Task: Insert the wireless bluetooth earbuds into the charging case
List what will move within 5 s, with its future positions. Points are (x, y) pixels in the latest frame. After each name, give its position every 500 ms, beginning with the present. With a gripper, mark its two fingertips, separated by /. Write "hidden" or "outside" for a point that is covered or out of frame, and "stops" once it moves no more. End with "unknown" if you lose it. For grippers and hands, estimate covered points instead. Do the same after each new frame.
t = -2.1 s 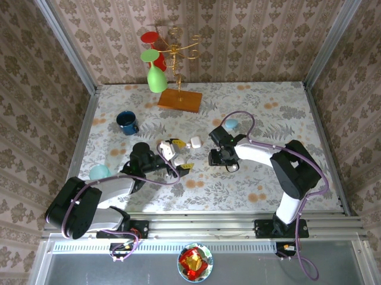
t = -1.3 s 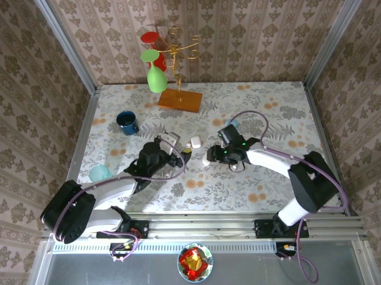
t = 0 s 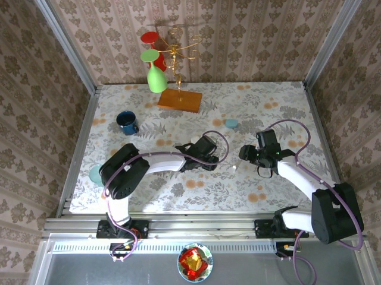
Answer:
white oval charging case: hidden hidden hidden hidden hidden (216, 162) (219, 162) (219, 160) (219, 159) (220, 157) (224, 146)
robot's left gripper: (202, 156)/(214, 161) (204, 157)/(212, 161) (203, 148)/(217, 156) (202, 157)/(212, 162) (205, 158)/(211, 163) (212, 157)/(215, 164) (216, 159)/(218, 166) (217, 158)/(219, 166) (217, 159)/(219, 166) (217, 158)/(219, 166) (209, 143)/(218, 162)
robot's right gripper: (243, 153)/(253, 157) (243, 149)/(254, 153) (242, 149)/(252, 153) (242, 150)/(252, 154) (239, 149)/(249, 153) (229, 153)/(236, 158) (220, 156)/(225, 161) (218, 158)/(222, 161) (220, 158)/(223, 160) (220, 157)/(222, 159) (229, 143)/(230, 145)

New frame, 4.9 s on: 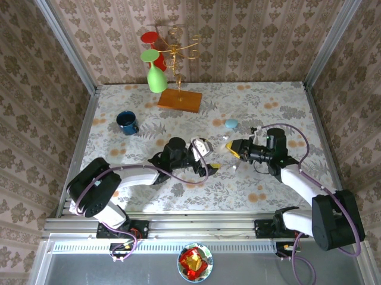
white oval charging case: (224, 148) (224, 136) (221, 126) (217, 122) (216, 123) (216, 124) (215, 125) stops
robot's left gripper: (212, 146)/(220, 164) (201, 130)/(211, 148) (210, 122)/(215, 139) (215, 122)/(217, 136) (216, 124)/(218, 136) (216, 123)/(219, 135) (217, 121)/(219, 133) (217, 122)/(220, 134) stops
robot's right gripper: (227, 146)/(228, 148) (230, 133)/(230, 136) (228, 121)/(227, 124) (223, 120)/(222, 123) (222, 121)/(221, 124) (222, 122)/(221, 125) (221, 123)/(220, 126) (221, 123)/(220, 126) (221, 123)/(220, 126) (221, 123)/(220, 126) (228, 119)/(227, 127)

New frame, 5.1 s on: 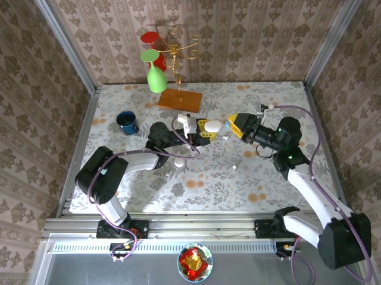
white oval charging case: (213, 126) (197, 140) (193, 146) (190, 150) stops
robot's left gripper: (215, 125)/(216, 133) (198, 140)/(200, 147) (191, 150)/(194, 156) stops
robot's right gripper: (229, 118)/(230, 125) (219, 135)/(228, 129) (195, 160)/(204, 146) (193, 154)/(203, 141) (200, 136)/(213, 128) (199, 147)/(210, 136) (191, 156)/(201, 142) (192, 146)/(203, 134) (191, 142)/(202, 131) (214, 135)/(227, 132) (226, 137)/(236, 143)

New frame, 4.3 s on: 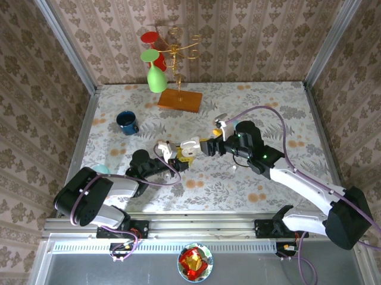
first white earbud: hidden hidden (226, 137) (225, 137) (223, 137) hidden hidden hidden hidden (185, 147) hidden
robot's left gripper: (190, 151)/(193, 157) (191, 152)/(194, 158) (191, 150)/(194, 156) (190, 150)/(193, 156) (190, 150)/(193, 156) (190, 150)/(193, 156) (189, 149)/(192, 155) (184, 147)/(189, 152) stops
robot's right gripper: (200, 140)/(213, 131) (227, 137)/(238, 142) (224, 134)/(231, 141) (223, 132)/(228, 138) (223, 133)/(226, 136) (222, 133)/(224, 135) (225, 136)/(227, 138) (220, 134)/(224, 136) (200, 143)/(203, 143) (184, 142)/(187, 141) (181, 145)/(183, 145)

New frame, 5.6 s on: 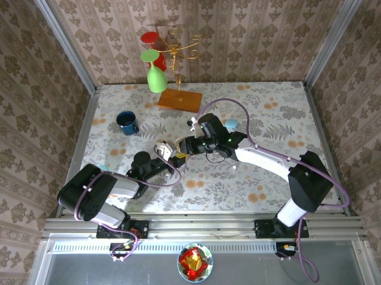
white oval charging case: (182, 145) (181, 144) (170, 140) (165, 139) (162, 138) (161, 138) (161, 138) (161, 138) (164, 140) (168, 143) (170, 144)
first white earbud: hidden (182, 147) (172, 142) (167, 142) (164, 141) (164, 141) (164, 141) (164, 141) (166, 143) (170, 146) (172, 147)
robot's left gripper: (183, 147)/(187, 152) (182, 146)/(186, 151) (169, 141)/(175, 145) (161, 140)/(168, 143) (160, 140)/(167, 143) (161, 140)/(167, 143) (161, 140)/(167, 143) (161, 140)/(167, 143) (162, 141)/(169, 145) (168, 145)/(174, 150) (172, 147)/(177, 152)
robot's right gripper: (179, 148)/(183, 147) (183, 144)/(189, 143) (192, 141)/(199, 141) (180, 139)/(188, 138) (184, 142)/(192, 141) (181, 143)/(189, 141) (182, 147)/(189, 145) (185, 149)/(191, 147) (196, 153)/(200, 152) (213, 159)/(218, 158) (211, 156)/(219, 156)

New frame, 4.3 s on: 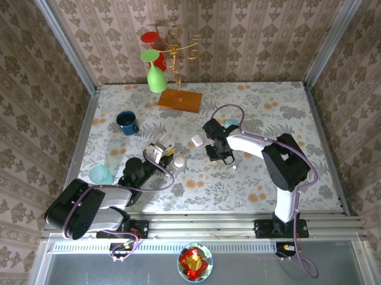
white oval charging case: (167, 142) (169, 144) (172, 145) (174, 147) (174, 147) (174, 147) (174, 147) (174, 147) (176, 147) (178, 147) (179, 148)
first white earbud: (170, 145) (172, 147) (174, 148) (176, 150) (176, 150) (176, 150) (176, 150) (176, 150) (177, 150) stops
second white earbud: hidden hidden hidden (215, 162) (214, 163) (212, 164) (211, 165) (211, 167) (205, 163) (195, 156) (186, 151)
robot's left gripper: (166, 144)/(172, 148) (171, 147)/(176, 152) (173, 147)/(178, 152) (173, 147)/(178, 153) (173, 147)/(178, 152) (173, 147)/(178, 152) (173, 147)/(178, 152) (173, 147)/(178, 152) (176, 149)/(181, 154) (178, 150)/(183, 155) (180, 150)/(184, 156)
robot's right gripper: (213, 158)/(216, 157) (212, 159)/(220, 158) (214, 154)/(220, 155) (212, 156)/(217, 158) (211, 158)/(216, 159) (210, 160)/(214, 161) (209, 161)/(213, 161) (210, 163)/(213, 163) (211, 156)/(213, 155) (197, 145)/(199, 143) (188, 147)/(190, 145)

